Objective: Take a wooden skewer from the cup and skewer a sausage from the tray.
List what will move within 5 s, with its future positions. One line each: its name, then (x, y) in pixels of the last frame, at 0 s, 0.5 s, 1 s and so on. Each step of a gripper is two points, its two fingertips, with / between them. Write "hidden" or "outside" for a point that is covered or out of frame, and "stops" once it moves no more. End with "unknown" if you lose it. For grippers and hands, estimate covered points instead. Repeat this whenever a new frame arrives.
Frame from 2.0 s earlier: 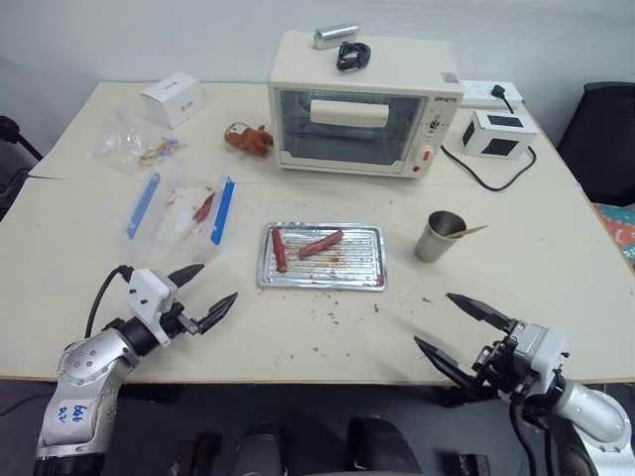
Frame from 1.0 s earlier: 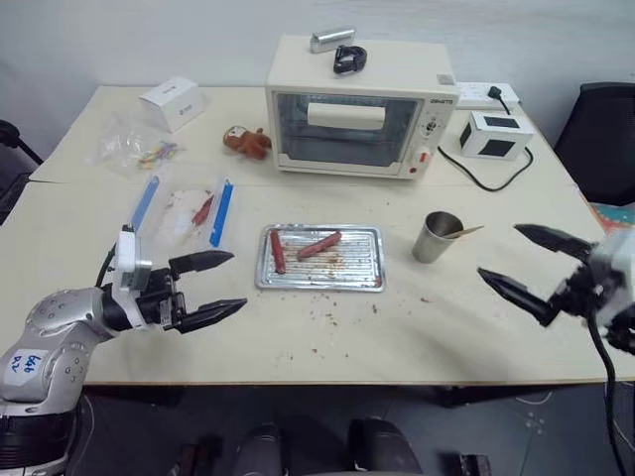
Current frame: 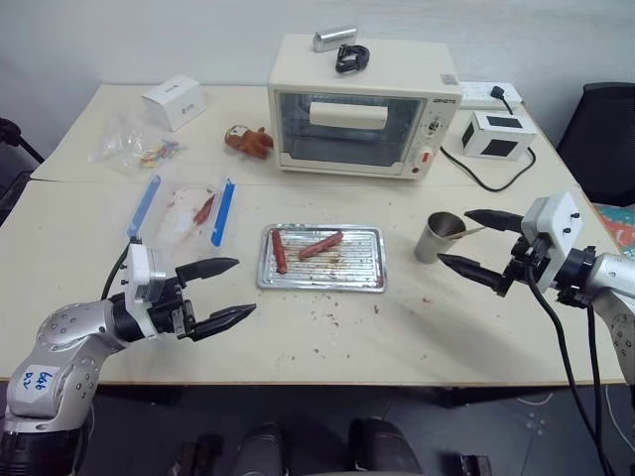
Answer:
wooden skewer: (456, 235) (456, 235) (454, 234) (453, 231) (455, 231) (457, 231) (457, 234) (456, 236) (456, 235) (470, 202) (383, 200)
left gripper: (239, 261)/(257, 305) (239, 261)/(257, 306) (241, 262)/(260, 306) (243, 262)/(262, 305) (248, 261)/(266, 305) (246, 260)/(266, 303) (246, 260)/(266, 304) (247, 260)/(267, 304) (249, 259)/(268, 303) (256, 259)/(275, 303) (294, 239)/(311, 285)
right gripper: (463, 213)/(436, 254) (465, 219)/(436, 256) (466, 212)/(437, 249) (464, 207)/(437, 245) (467, 199)/(443, 240) (466, 204)/(445, 244) (465, 214)/(451, 242) (463, 225)/(457, 238) (464, 226)/(463, 231) (500, 184)/(499, 189) (424, 181)/(423, 186)

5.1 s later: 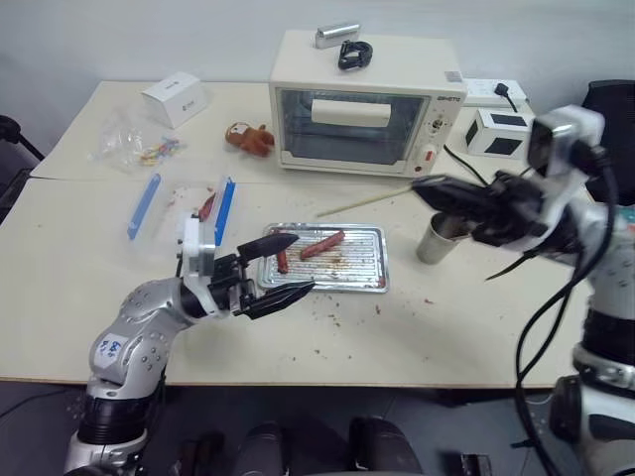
wooden skewer: (369, 200) (325, 242) (311, 242) (263, 239) (182, 284) (188, 273) (196, 273) (197, 272) (202, 271) (220, 280) (248, 291)
red sausage: (320, 245) (320, 245) (320, 245) (319, 245) (315, 246) (309, 246) (305, 249) (306, 253) (306, 258) (323, 266) (347, 276)
left gripper: (300, 236)/(316, 283) (315, 229)/(327, 265) (312, 243)/(314, 250) (255, 246)/(259, 252) (173, 294)/(178, 297) (187, 276)/(192, 279) (193, 276)/(198, 279) (195, 275)/(200, 278) (201, 274)/(206, 278) (216, 281)/(220, 287) (242, 290)/(244, 298)
right gripper: (412, 181)/(411, 186) (363, 221)/(362, 227) (363, 226)/(362, 236) (391, 240)/(389, 271) (412, 263)/(402, 309) (321, 225)/(316, 267) (298, 236)/(297, 270) (299, 245)/(299, 267) (300, 251)/(300, 264) (318, 261)/(319, 272) (340, 272)/(343, 283)

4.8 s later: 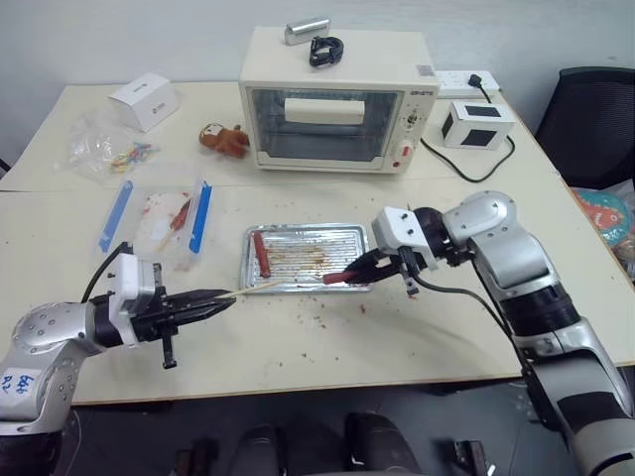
wooden skewer: (241, 292) (259, 290) (265, 290) (269, 289) (271, 288) (272, 286) (273, 284) (274, 284) (283, 285) (296, 282) (296, 278)
red sausage: (348, 276) (344, 277) (338, 278) (339, 274) (339, 272) (339, 273) (339, 274) (339, 275) (332, 275) (333, 274) (328, 270)
left gripper: (233, 292)/(236, 299) (254, 287)/(256, 296) (255, 288)/(257, 297) (257, 288)/(260, 297) (259, 287)/(262, 295) (259, 286)/(262, 294) (260, 284)/(263, 292) (261, 284)/(264, 292) (272, 284)/(274, 292) (284, 281)/(286, 289) (284, 277)/(287, 285)
right gripper: (342, 271)/(345, 282) (337, 273)/(339, 285) (332, 273)/(333, 285) (334, 268)/(335, 281) (335, 266)/(335, 279) (334, 267)/(334, 280) (334, 269)/(334, 280) (333, 269)/(333, 281) (326, 270)/(328, 283) (327, 269)/(329, 282) (332, 262)/(335, 281)

